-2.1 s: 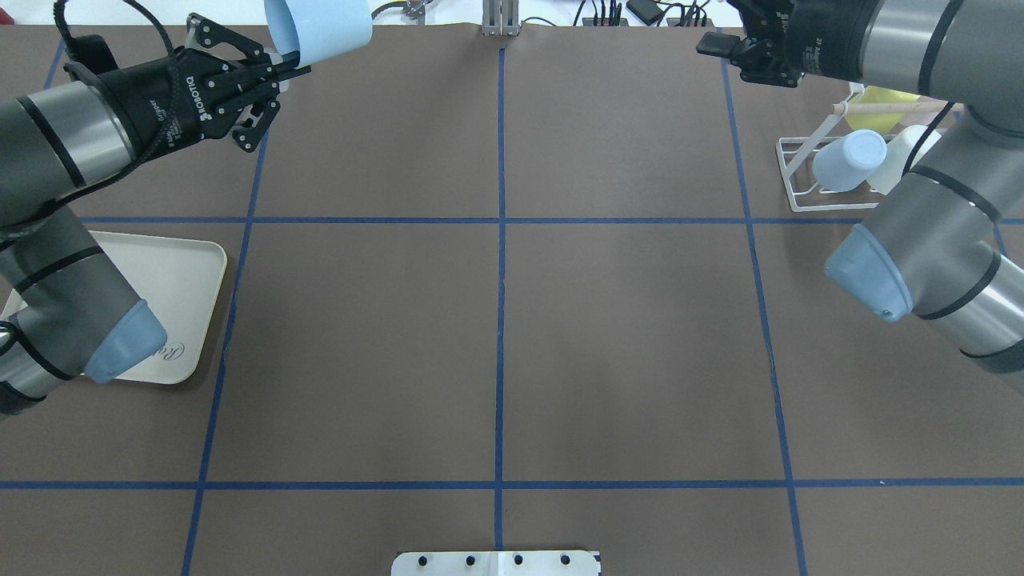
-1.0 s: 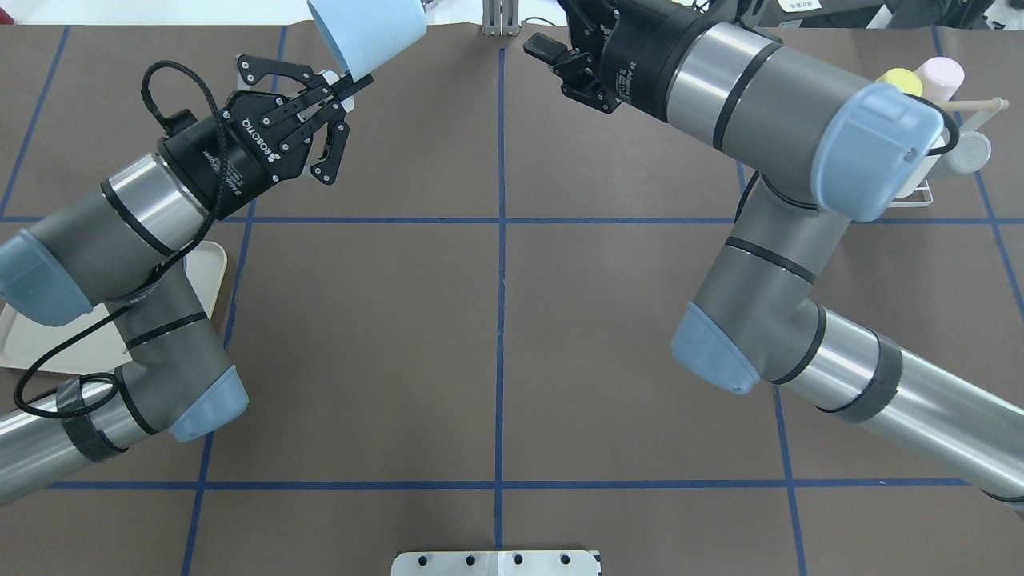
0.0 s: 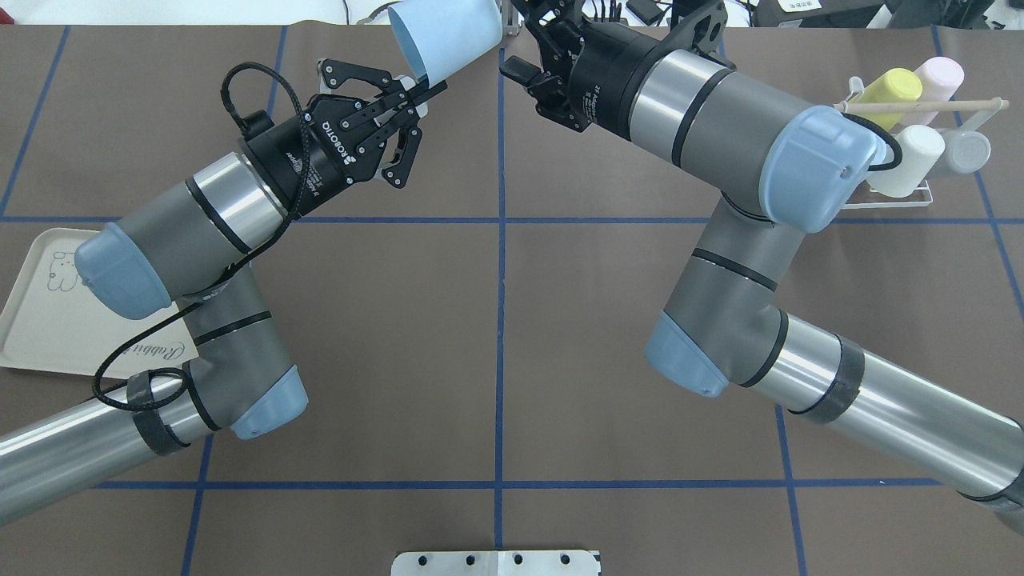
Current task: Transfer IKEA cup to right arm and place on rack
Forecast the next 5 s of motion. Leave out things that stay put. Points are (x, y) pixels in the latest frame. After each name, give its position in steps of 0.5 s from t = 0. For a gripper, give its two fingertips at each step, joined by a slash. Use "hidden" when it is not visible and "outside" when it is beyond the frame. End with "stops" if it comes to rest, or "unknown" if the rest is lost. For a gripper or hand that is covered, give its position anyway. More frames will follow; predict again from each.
light blue cup: (446, 32) (467, 38) (485, 43) (491, 46) (485, 44) (501, 29) (555, 13) (673, 10) (790, 22) (856, 37) (880, 43)
robot's left gripper: (442, 79)/(441, 77) (463, 86)/(462, 84) (486, 87)/(485, 85) (490, 90)/(489, 88) (491, 100)/(484, 83) (486, 134)/(451, 54) (428, 153)/(390, 72) (345, 179)/(313, 107) (283, 194)/(261, 133) (226, 208)/(214, 158) (216, 211)/(206, 164)
robot's right gripper: outside/(505, 61) outside/(504, 65) outside/(503, 66) outside/(497, 58) outside/(493, 51) outside/(496, 42) outside outside outside (864, 8)/(916, 17) (864, 24)/(916, 30)

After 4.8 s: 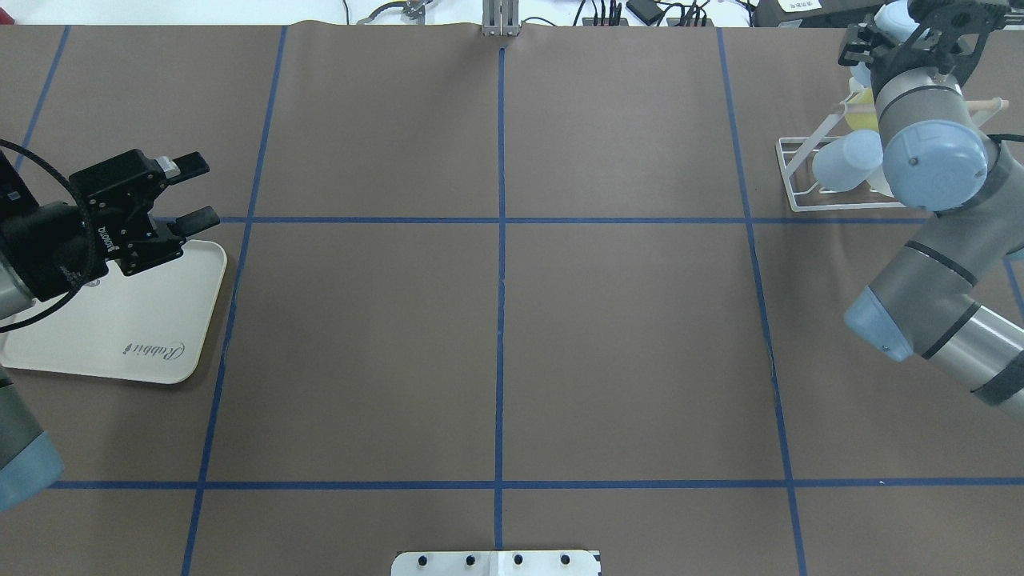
light blue cup: (883, 42) (874, 47) (861, 54) (854, 60) (851, 65) (850, 70) (843, 82) (832, 98) stops
robot's left gripper: (217, 211)/(207, 163) (215, 213)/(206, 166) (215, 214)/(206, 167) (216, 215)/(206, 168) (217, 214)/(207, 168) (217, 214)/(208, 167) (219, 212)/(210, 165) (221, 212)/(212, 164) (195, 188)/(193, 140) (115, 135)/(132, 98) (6, 84)/(62, 85)
robot's right gripper: (868, 22)/(921, 28) (860, 31)/(911, 37) (845, 40)/(895, 45) (835, 43)/(883, 48) (836, 48)/(884, 53) (833, 55)/(881, 60) (832, 61)/(888, 66) (826, 68)/(890, 75) (845, 36)/(910, 42) outside outside

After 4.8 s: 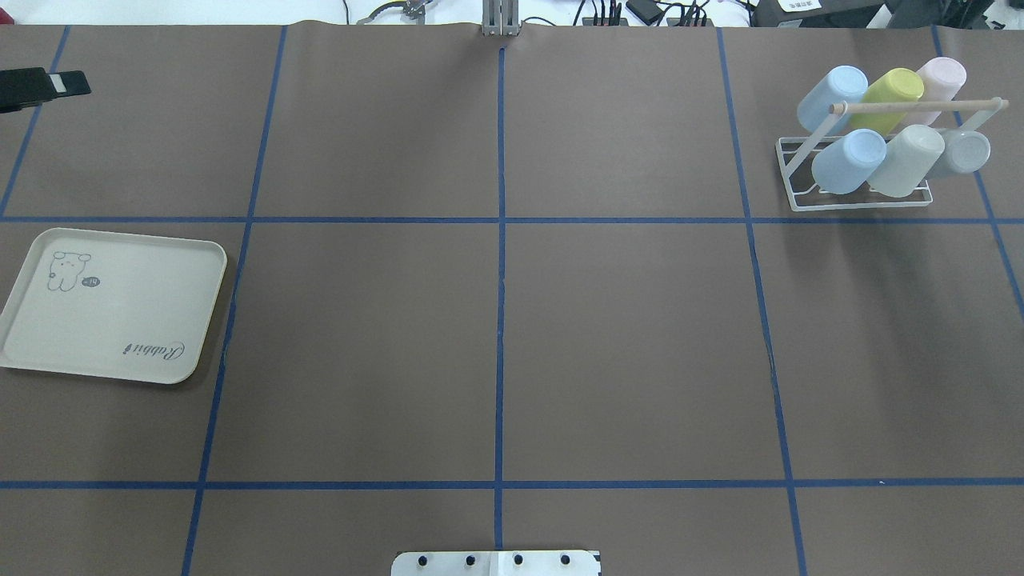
robot's left gripper: (38, 94)/(84, 83) outside/(7, 116) outside outside outside outside outside outside outside stops

